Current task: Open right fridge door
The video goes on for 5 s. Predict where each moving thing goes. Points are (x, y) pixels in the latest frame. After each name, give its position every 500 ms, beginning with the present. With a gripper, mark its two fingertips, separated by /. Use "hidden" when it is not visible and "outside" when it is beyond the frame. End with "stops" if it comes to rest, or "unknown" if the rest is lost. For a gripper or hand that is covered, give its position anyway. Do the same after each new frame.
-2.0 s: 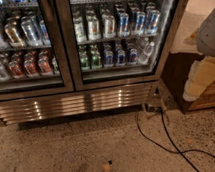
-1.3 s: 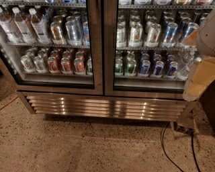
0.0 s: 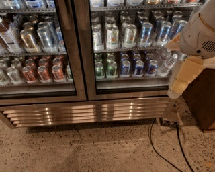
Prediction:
steel-framed glass fridge door: (138, 46) (138, 46) (138, 46) (138, 46) (138, 46) (146, 49) (157, 55) (159, 60) (159, 64) (161, 66) (168, 69)
yellow two-finger gripper: (167, 47)/(171, 97) (152, 49)/(160, 97) (137, 51)/(149, 98) (127, 51)/(142, 98) (125, 48)/(141, 95) (123, 36)/(139, 82) (122, 36)/(139, 82) (123, 36)/(140, 82) (122, 34)/(139, 80) (123, 32)/(137, 78) (127, 29)/(138, 77)

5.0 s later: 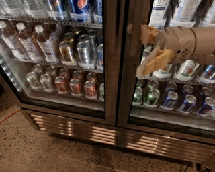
steel-framed glass fridge door: (168, 69) (168, 69) (168, 69) (168, 69) (167, 68) (166, 67) (165, 64) (152, 62) (113, 59) stops
yellow two-finger gripper: (127, 29)/(138, 77) (127, 29)/(126, 65) (127, 29)/(122, 53) (126, 30)/(121, 47) (122, 33)/(121, 47) (119, 42)/(120, 48) (120, 46)/(121, 50) (120, 49)/(121, 52) (119, 49)/(119, 53) (116, 55)/(116, 58) (105, 72)/(106, 75)

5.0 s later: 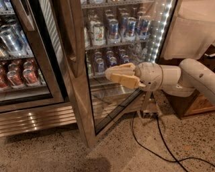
steel-framed glass fridge door: (113, 59) (113, 59) (113, 59) (113, 59) (113, 59) (114, 60) (116, 61) (143, 66) (163, 66) (177, 66) (183, 67)
yellow two-finger gripper: (105, 72)/(106, 75) (101, 87)/(103, 108) (103, 131)/(105, 140) (107, 160)/(108, 165) (106, 157)/(107, 162) (105, 142)/(115, 161) (107, 107)/(143, 171) (106, 110)/(137, 171) (103, 119)/(121, 171) (102, 130)/(109, 166) (106, 146)/(107, 150)

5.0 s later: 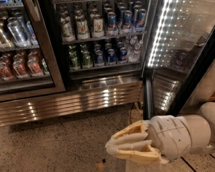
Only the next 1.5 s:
steel-framed glass fridge door: (183, 67) (186, 63) (187, 60) (187, 58)

